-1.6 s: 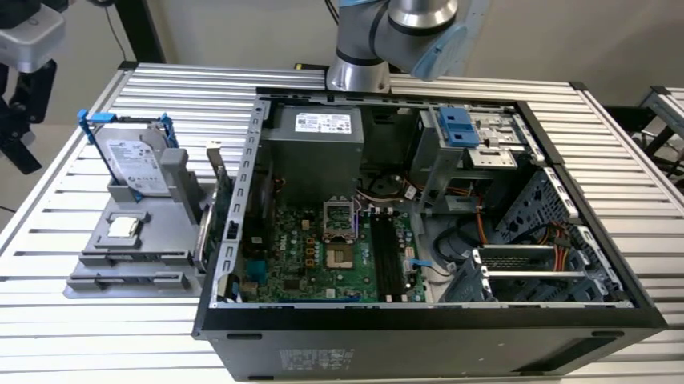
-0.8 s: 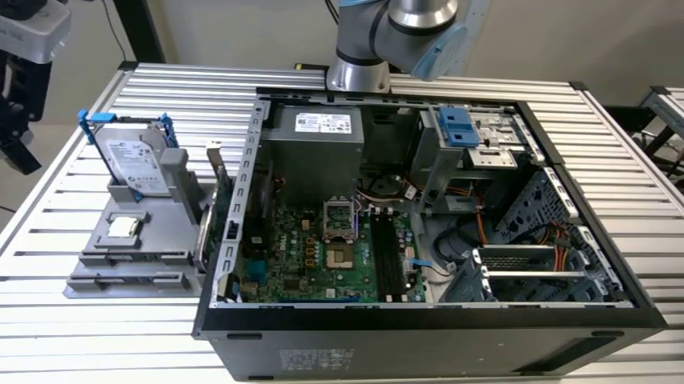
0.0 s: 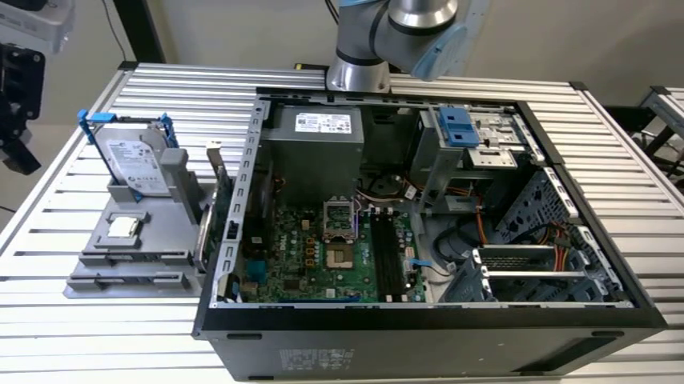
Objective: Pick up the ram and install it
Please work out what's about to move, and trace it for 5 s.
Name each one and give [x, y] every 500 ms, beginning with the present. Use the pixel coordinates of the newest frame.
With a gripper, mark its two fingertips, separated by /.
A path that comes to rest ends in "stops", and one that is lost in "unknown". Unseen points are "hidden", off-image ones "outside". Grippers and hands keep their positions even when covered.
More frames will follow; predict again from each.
gripper: [25, 165]/[25, 165] [26, 165]/[26, 165] [28, 166]/[28, 166] [29, 166]/[29, 166] [28, 167]/[28, 167] [28, 167]/[28, 167] [28, 168]/[28, 168] [28, 168]/[28, 168] [28, 168]/[28, 168] [35, 127]/[2, 195] [35, 127]/[2, 195]

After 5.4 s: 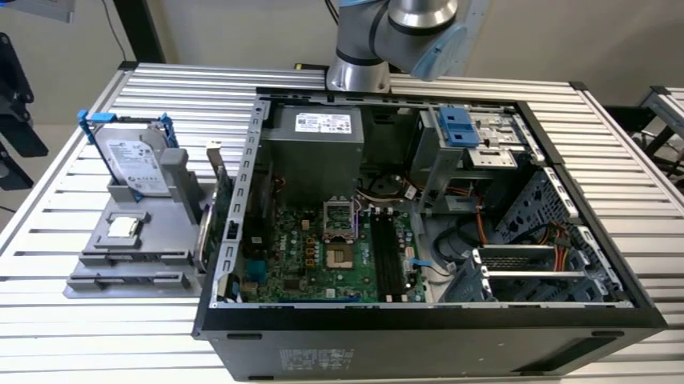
gripper: [35, 127]/[2, 195] [36, 127]/[2, 195] [42, 130]/[1, 198] [48, 135]/[3, 202] [49, 135]/[5, 203] [51, 138]/[8, 206] [55, 143]/[13, 211] [60, 149]/[20, 216] [64, 153]/[24, 220] [67, 157]/[28, 224] [71, 163]/[35, 229]

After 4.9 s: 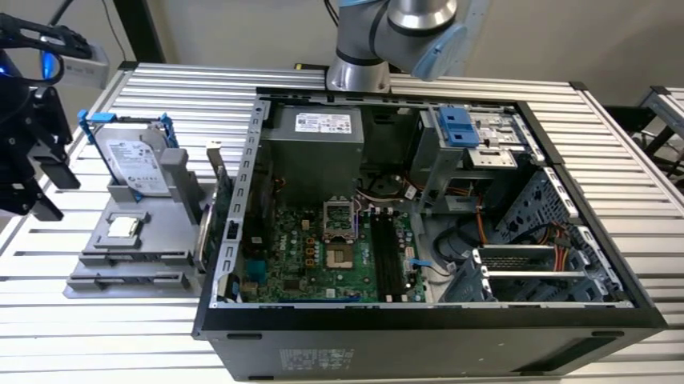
gripper: [70, 162]/[33, 228] [75, 167]/[40, 233] [80, 172]/[46, 237] [85, 177]/[53, 242] [90, 182]/[58, 246] [92, 185]/[62, 250] [94, 189]/[65, 253] [95, 192]/[67, 256] [95, 197]/[67, 262] [96, 201]/[68, 266] [98, 205]/[71, 270]

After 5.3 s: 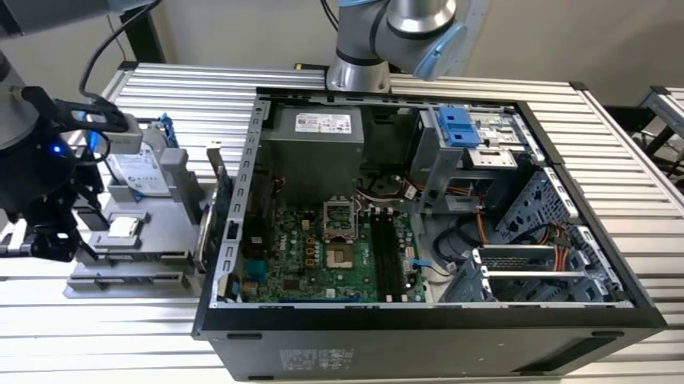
gripper: [100, 207]/[73, 272] [103, 211]/[76, 275] [106, 216]/[79, 279] [108, 220]/[82, 283] [110, 223]/[85, 286] [113, 226]/[88, 288] [115, 229]/[90, 291] [118, 233]/[93, 294] [120, 237]/[95, 299] [122, 241]/[98, 302] [123, 243]/[100, 303]

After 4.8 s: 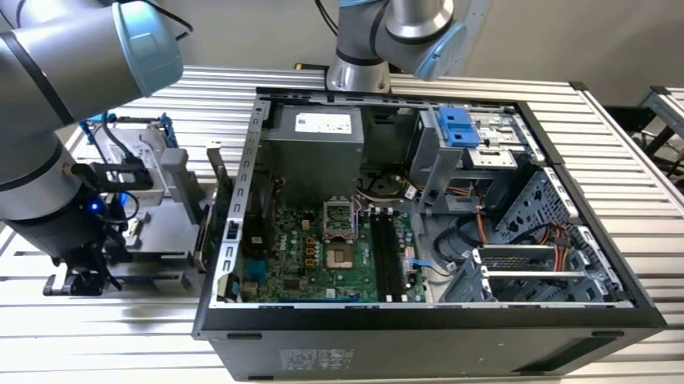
gripper: [123, 242]/[100, 303] [123, 243]/[100, 304] [122, 246]/[98, 307] [121, 247]/[98, 308] [122, 247]/[97, 308] [122, 247]/[97, 308] [122, 247]/[97, 308] [122, 247]/[98, 309] [122, 247]/[98, 309] [122, 247]/[98, 308] [119, 262]/[105, 295]

